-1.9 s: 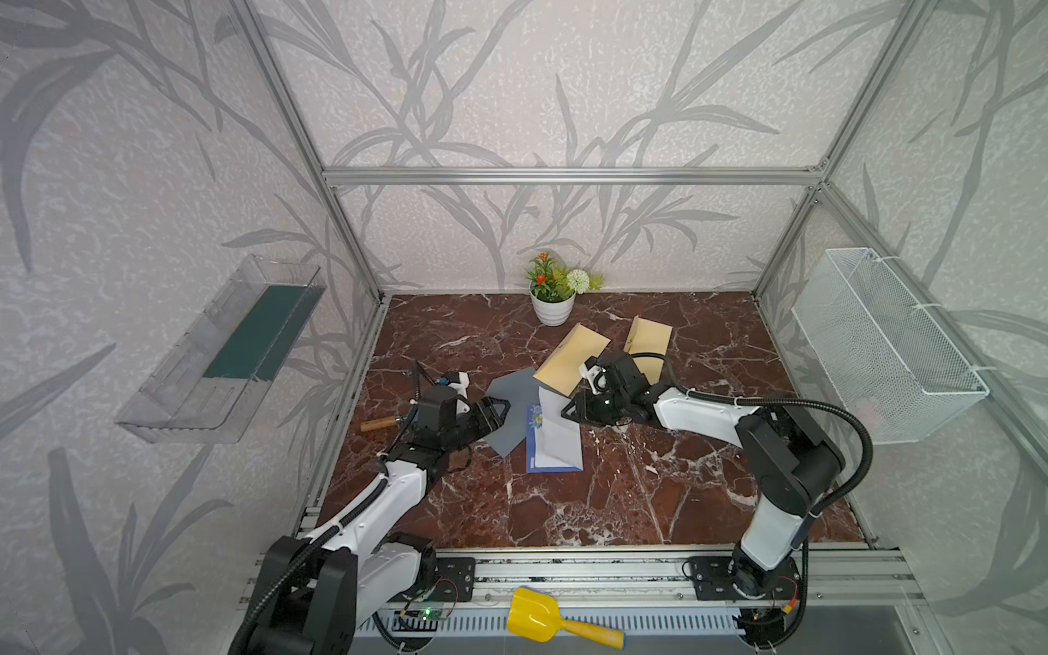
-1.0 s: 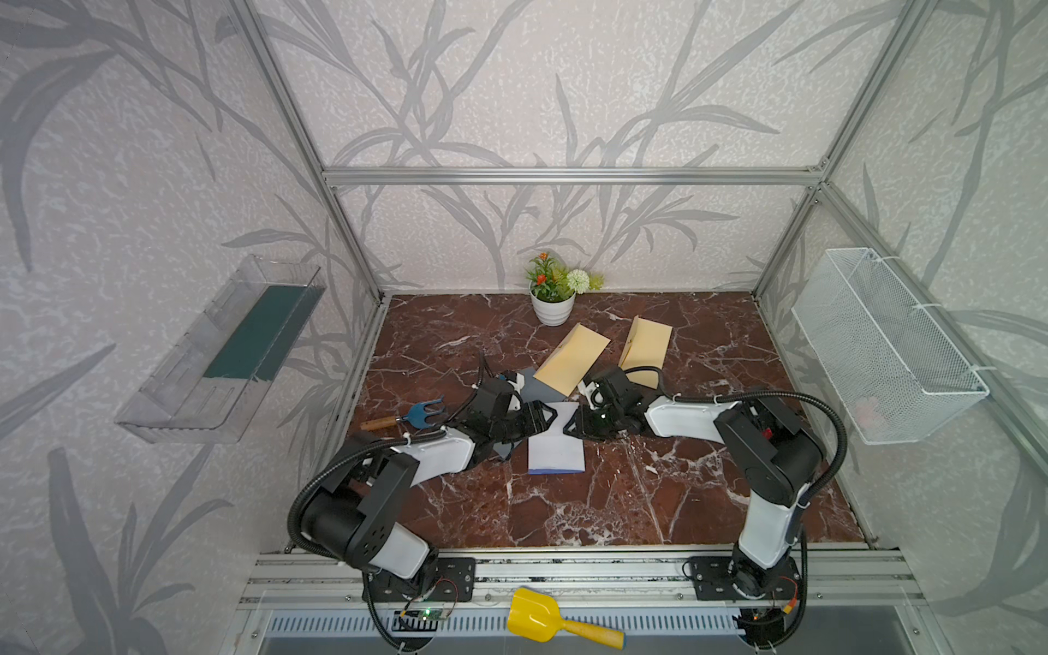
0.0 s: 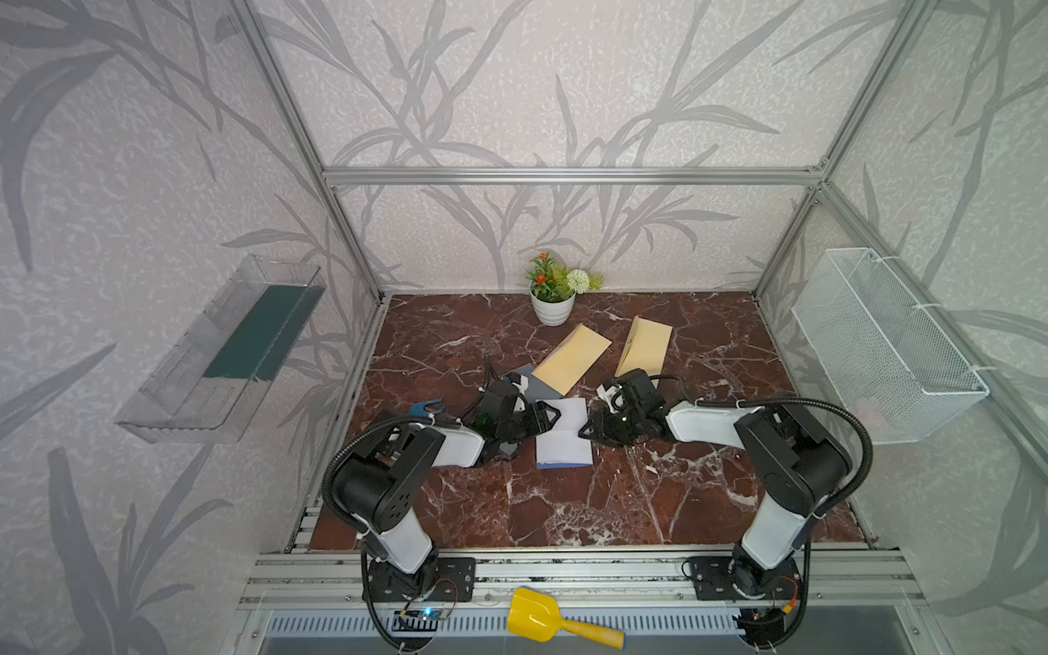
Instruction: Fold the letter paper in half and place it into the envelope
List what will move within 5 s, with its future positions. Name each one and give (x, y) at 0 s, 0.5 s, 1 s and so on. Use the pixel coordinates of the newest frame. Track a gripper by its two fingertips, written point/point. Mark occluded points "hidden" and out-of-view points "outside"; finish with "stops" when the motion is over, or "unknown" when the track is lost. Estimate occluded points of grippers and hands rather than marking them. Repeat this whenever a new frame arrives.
white letter paper: (563, 434) (570, 432) (640, 383) (598, 416) (576, 444) (587, 449) (584, 447) (577, 442) (573, 432) (576, 425) (585, 418)
robot's left gripper: (543, 422)/(559, 415) (542, 419)/(559, 412) (522, 388)/(541, 381) (501, 401)/(520, 391) (497, 405)/(517, 395) (507, 415)/(526, 407) (527, 437)/(547, 431) (539, 437)/(557, 430) (546, 424)/(563, 416) (556, 421)/(573, 414) (561, 420)/(577, 412)
robot's right gripper: (579, 435)/(589, 439) (587, 434)/(587, 434) (643, 385)/(644, 385) (605, 429)/(606, 427) (578, 491)/(588, 471) (596, 461)/(602, 459) (597, 461)/(602, 460) (588, 455)/(592, 453) (575, 440)/(579, 439) (574, 428)/(578, 428) (590, 406)/(594, 406)

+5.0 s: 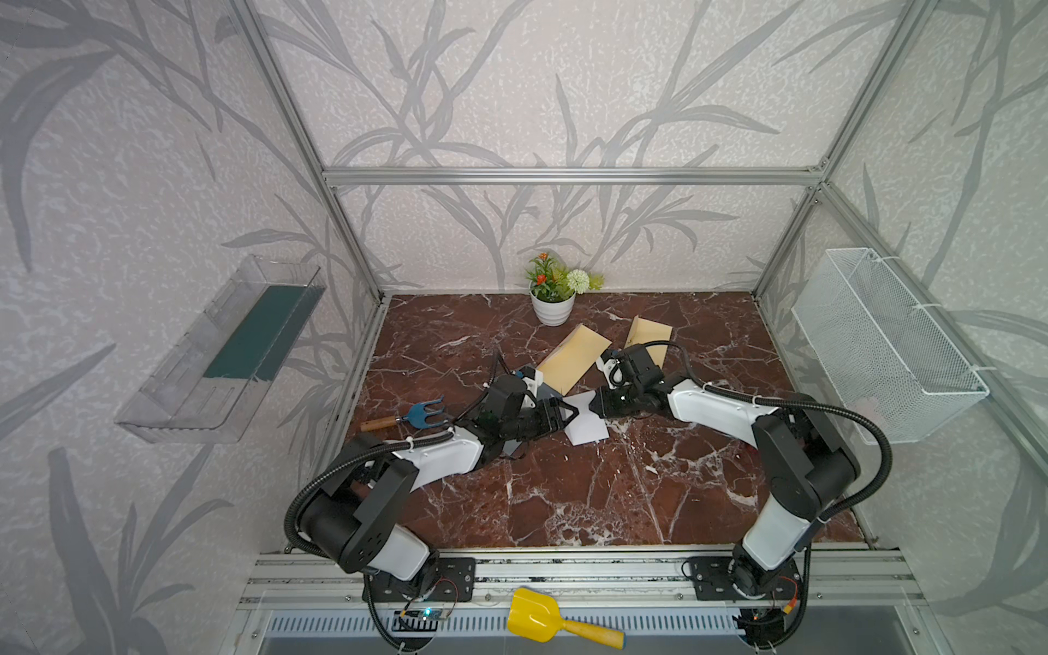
white letter paper: (585, 418) (589, 416) (586, 413) (588, 412) (588, 411) (587, 408) (585, 408) (585, 408) (585, 404) (590, 402) (599, 397)
robot's left gripper: (561, 420)/(577, 412) (573, 413)/(589, 406) (585, 412)/(601, 405) (586, 416)/(601, 409) (587, 413)/(602, 406) (583, 409)/(599, 402) (563, 412)/(575, 410) (568, 417)/(579, 414) (575, 417)/(584, 414) (582, 414)/(582, 414) (594, 410)/(594, 410)
robot's right gripper: (590, 406)/(594, 406) (605, 422)/(609, 422) (603, 423)/(607, 423) (618, 415)/(622, 416) (601, 426)/(605, 426) (599, 427)/(602, 427) (598, 426)/(602, 427) (598, 426)/(601, 427) (596, 425)/(600, 426) (605, 422)/(612, 424) (610, 407)/(622, 412)

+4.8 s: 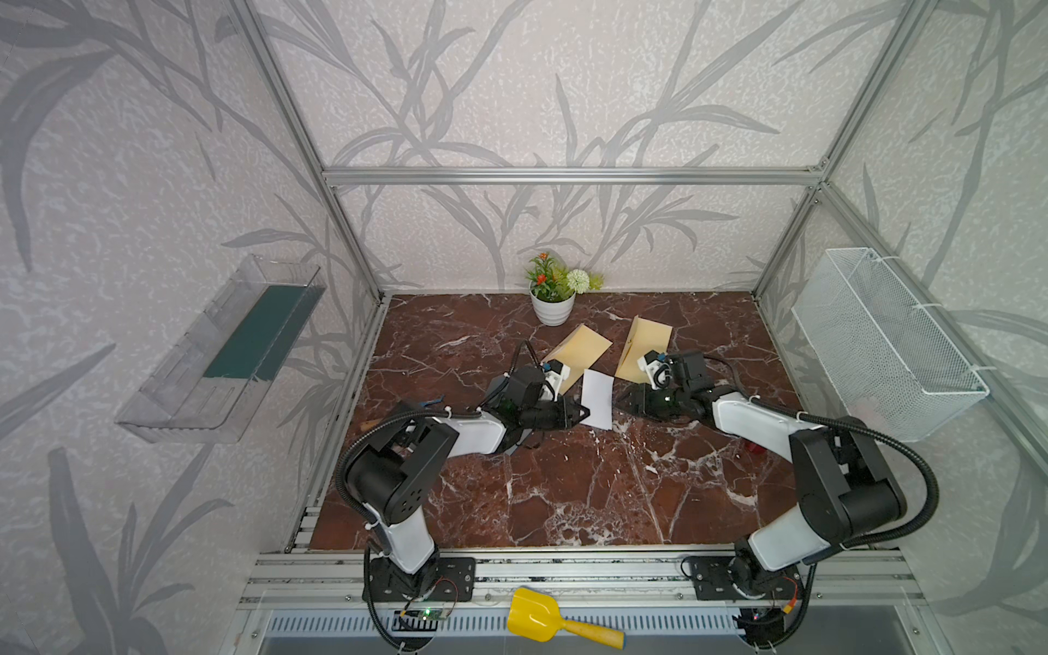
white letter paper: (596, 400) (603, 392) (610, 386) (612, 386) (614, 385) (620, 385) (625, 385) (630, 385) (635, 390) stops
gray envelope: (519, 409) (519, 409) (519, 409) (519, 409) (519, 409) (519, 409) (519, 409) (519, 409) (526, 413) (532, 416) (575, 437)
robot's left gripper: (589, 413)/(589, 413) (599, 403)/(599, 403) (599, 401)/(600, 401) (603, 400)/(603, 400) (601, 399)/(601, 399) (601, 398)/(601, 398) (602, 399)/(602, 399) (567, 397)/(582, 394) (521, 406)/(541, 400) (537, 410)/(554, 406) (580, 435)/(596, 435)
robot's right gripper: (613, 404)/(625, 408) (604, 402)/(613, 408) (608, 390)/(616, 397) (613, 389)/(621, 396) (615, 386)/(617, 390) (614, 391)/(616, 393) (609, 388)/(611, 391) (622, 389)/(623, 390) (632, 397)/(633, 397) stops

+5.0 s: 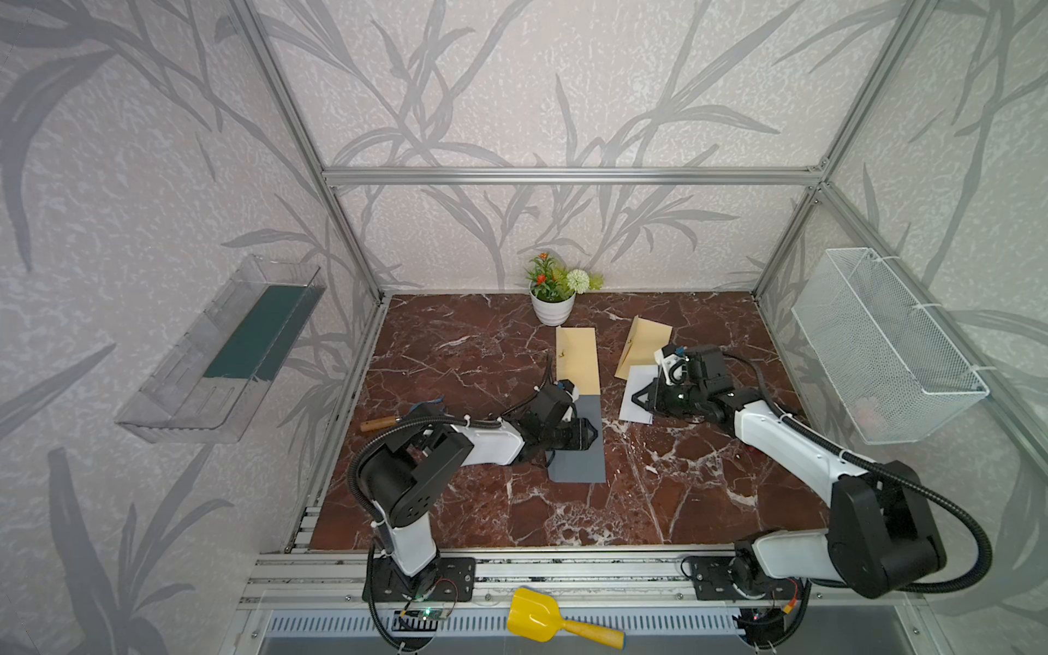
white letter paper: (639, 395) (639, 395) (639, 395) (638, 395) (637, 396) (639, 396) (651, 394) (644, 401) (629, 412) (610, 419) (598, 419)
gray envelope: (575, 437) (575, 440) (575, 440) (575, 440) (571, 437) (567, 416) (583, 403) (588, 414) stops
robot's left gripper: (580, 435)/(596, 435) (552, 420)/(572, 420) (530, 450)/(546, 447) (542, 458)/(553, 455) (554, 461)/(555, 461) (532, 430)/(532, 430) (558, 405)/(558, 406) (562, 398)/(562, 398) (565, 404)/(565, 404) stops
robot's right gripper: (633, 398)/(634, 398) (634, 397)/(634, 398) (633, 398)/(634, 398) (632, 398)/(633, 398) (631, 399)/(632, 400) (632, 400)/(632, 400) (644, 397)/(644, 397) (656, 396)/(656, 396) (615, 425)/(615, 424) (605, 418)/(605, 417) (603, 406)/(603, 405)

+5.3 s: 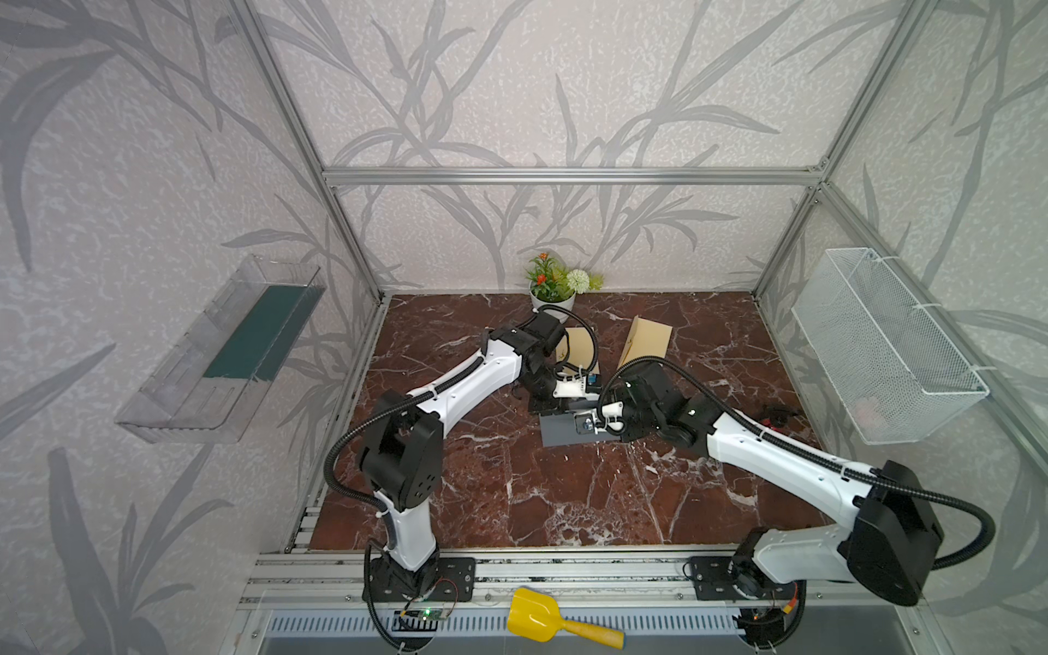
robot's right gripper: (603, 409)/(603, 408) (603, 413)/(602, 411) (609, 425)/(609, 424) (613, 431)/(614, 417) (613, 423)/(613, 422) (609, 428)/(609, 427) (606, 433)/(608, 423) (607, 425)/(607, 422) (603, 426)/(604, 423) (600, 429)/(602, 423) (606, 435)/(619, 410)

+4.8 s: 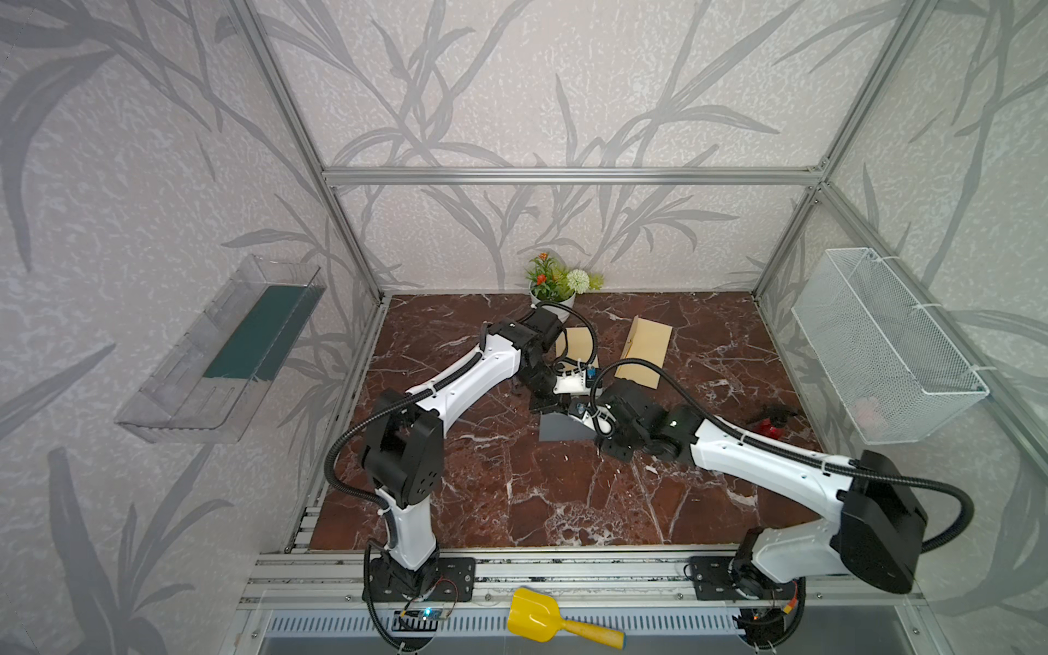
gray envelope: (588, 421) (593, 419) (599, 393) (590, 419) (581, 445) (571, 444) (567, 440) (567, 440) (568, 439) (572, 438) (577, 437)
robot's left gripper: (572, 414)/(572, 414) (572, 407)/(572, 407) (581, 390)/(581, 390) (578, 421)/(579, 421) (556, 448)/(556, 448) (549, 455)/(549, 455) (508, 420)/(524, 418) (500, 436)/(514, 433) (536, 438)/(548, 437) (548, 434)/(559, 434) (558, 426)/(567, 425)
robot's right gripper: (598, 437)/(605, 419) (627, 426)/(650, 401) (652, 382)/(688, 378) (648, 385)/(659, 384) (604, 416)/(610, 415) (588, 432)/(591, 432) (584, 427)/(586, 427) stops

